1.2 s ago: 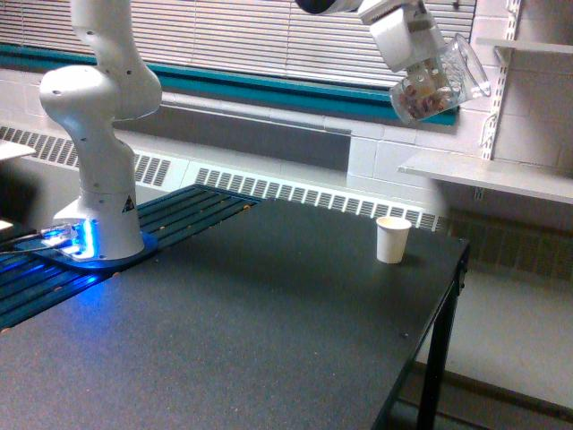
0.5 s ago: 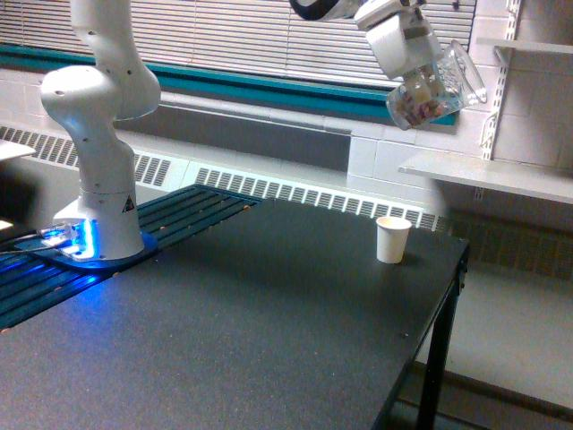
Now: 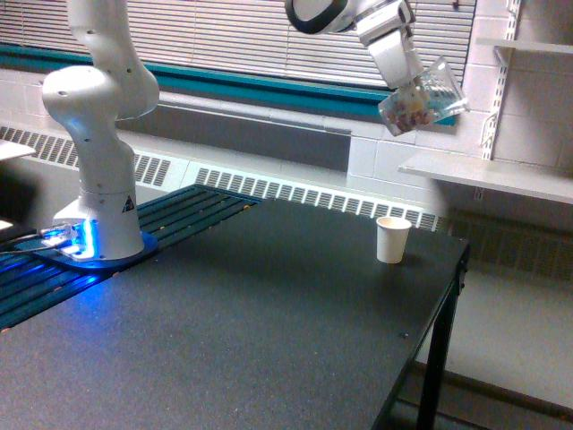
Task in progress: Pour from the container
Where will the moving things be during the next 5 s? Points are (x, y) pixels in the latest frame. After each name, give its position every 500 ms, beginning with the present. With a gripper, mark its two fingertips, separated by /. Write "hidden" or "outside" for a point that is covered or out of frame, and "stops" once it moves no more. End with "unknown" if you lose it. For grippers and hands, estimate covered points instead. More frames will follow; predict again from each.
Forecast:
clear plastic cup: (423, 99) (397, 117) (379, 136) (366, 159) (366, 173) (369, 183) (374, 189) (372, 195) (371, 197) stops
small colorful pieces: (409, 118) (385, 133) (366, 150) (354, 170) (354, 182) (357, 192) (362, 197) (361, 202) (360, 204) (360, 206) (359, 209)
gripper: (421, 110)/(422, 109) (395, 125)/(395, 124) (376, 144)/(376, 144) (364, 164)/(363, 163) (358, 185)/(357, 184) (360, 196)/(359, 195) (372, 192)/(371, 192) (371, 197)/(369, 196) (369, 199)/(368, 198) (366, 203)/(365, 202) (367, 204)/(365, 204)

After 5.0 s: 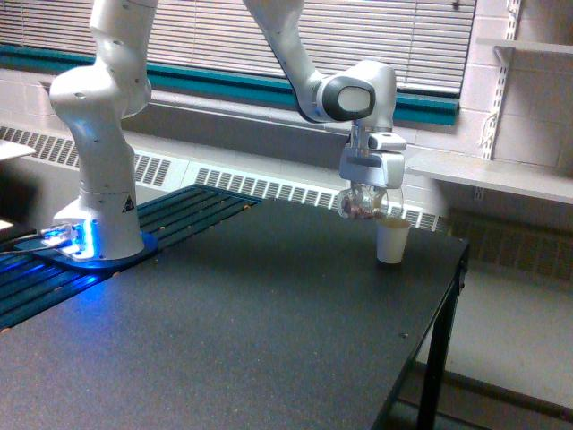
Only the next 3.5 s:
clear plastic cup: (369, 201) (372, 200) (374, 199) (377, 199) stops
small colorful pieces: (359, 209) (361, 209) (363, 208) (365, 207) (371, 208) (386, 225) hidden hidden

